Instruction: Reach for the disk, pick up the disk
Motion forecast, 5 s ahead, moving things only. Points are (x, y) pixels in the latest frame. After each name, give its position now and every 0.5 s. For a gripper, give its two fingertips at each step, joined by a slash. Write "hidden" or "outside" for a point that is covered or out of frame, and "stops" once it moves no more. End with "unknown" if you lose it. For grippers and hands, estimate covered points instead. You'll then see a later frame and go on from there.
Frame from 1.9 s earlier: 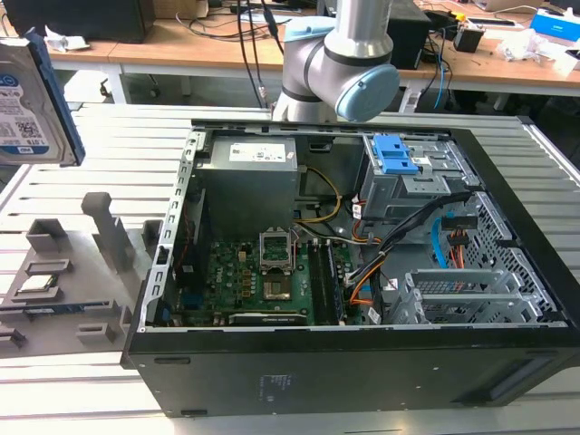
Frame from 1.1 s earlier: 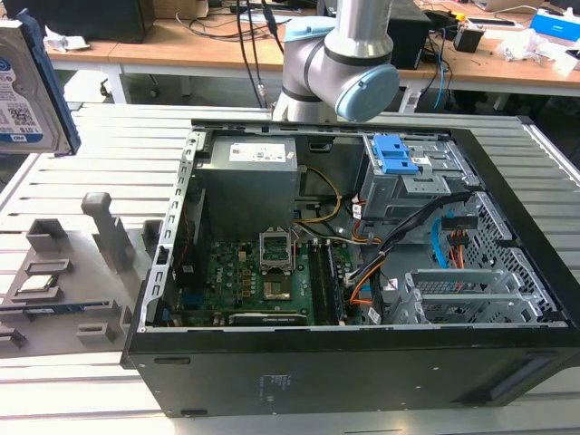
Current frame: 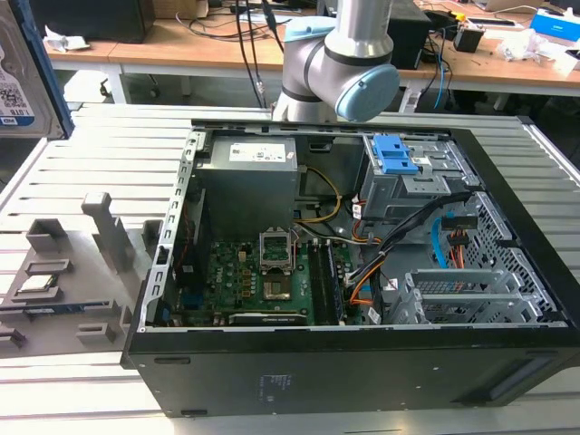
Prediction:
hard disk in blue caddy: (0, 68) (0, 58) (0, 50) (0, 42) (0, 35) (0, 27) (0, 17) (0, 7) (0, 3) stops

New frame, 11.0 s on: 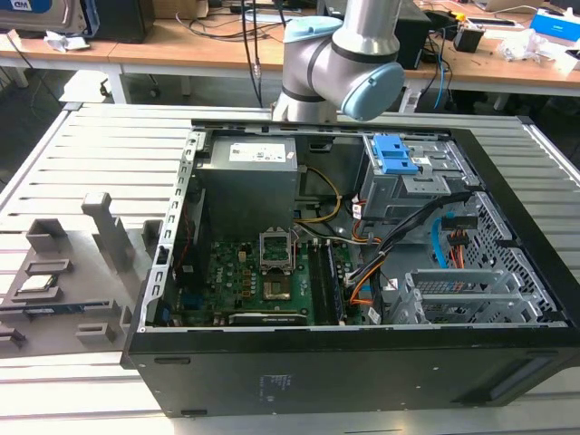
hard disk in blue caddy: (18, 0) (30, 0) (45, 0) (56, 2) (63, 5) (72, 14) (81, 25) (88, 35) (93, 44) (99, 56) (104, 68)
gripper: outside outside outside outside outside outside outside outside outside/(48, 2) (67, 8)/(57, 19) (74, 27)/(65, 38)

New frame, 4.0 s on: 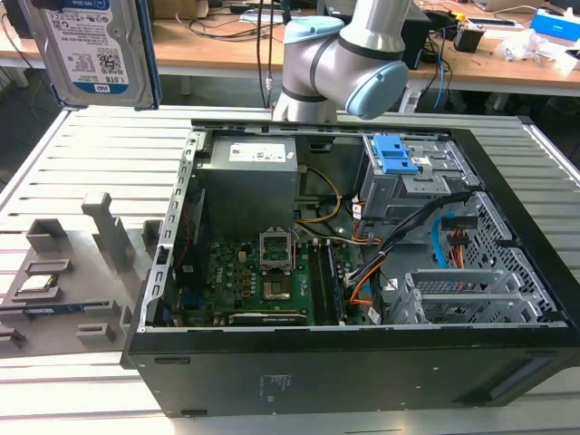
hard disk in blue caddy: (93, 44) (99, 56) (104, 68) (111, 78) (120, 86) (133, 88) (150, 88) (167, 89) (184, 89) (201, 90) (226, 90)
gripper: outside/(48, 2) (67, 8)/(57, 19) (74, 27)/(65, 38) (82, 39)/(74, 51) (94, 51)/(87, 63) (111, 53)/(105, 64) (126, 53)/(120, 65) (144, 54)/(139, 66) (161, 54)/(157, 66) (180, 55)/(177, 67) (208, 56)/(206, 68)

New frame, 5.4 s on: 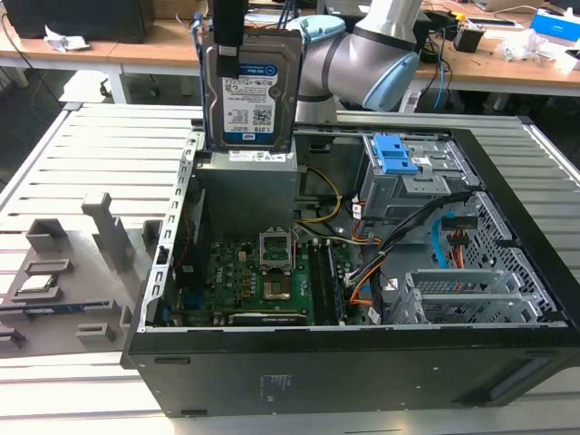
hard disk in blue caddy: (249, 91) (275, 91) (302, 92) (329, 92) (349, 93) (368, 94) (388, 95) (408, 95) (420, 95) (421, 97) (424, 100)
gripper: (231, 57)/(230, 69) (259, 58)/(259, 70) (281, 59)/(283, 71) (307, 60)/(311, 72) (331, 61)/(335, 73) (350, 62)/(355, 74) (373, 63)/(379, 75) (388, 64)/(395, 75) (405, 65)/(413, 76) (406, 65)/(413, 77) (408, 69)/(416, 81)

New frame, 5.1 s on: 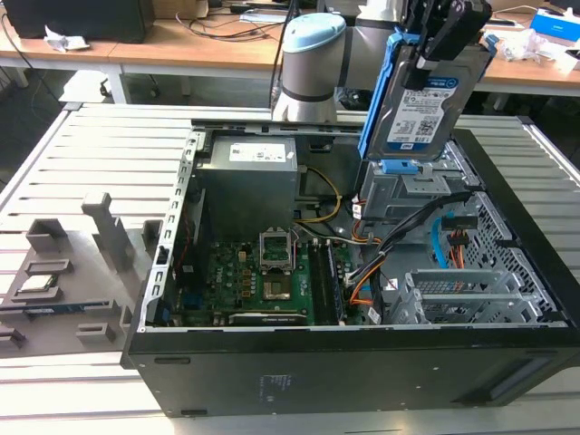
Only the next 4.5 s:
hard disk in blue caddy: (424, 101) (427, 105) (431, 110) (434, 115) (437, 119) (441, 125) (446, 132) (451, 138) (459, 121) (465, 108)
gripper: (409, 70)/(416, 82) (411, 74)/(419, 86) (414, 79)/(423, 92) (417, 84)/(426, 97) (419, 87)/(428, 101) (423, 93)/(432, 108) (426, 98)/(436, 113) (431, 106)/(441, 121) (441, 83)/(452, 98) (448, 66)/(460, 81)

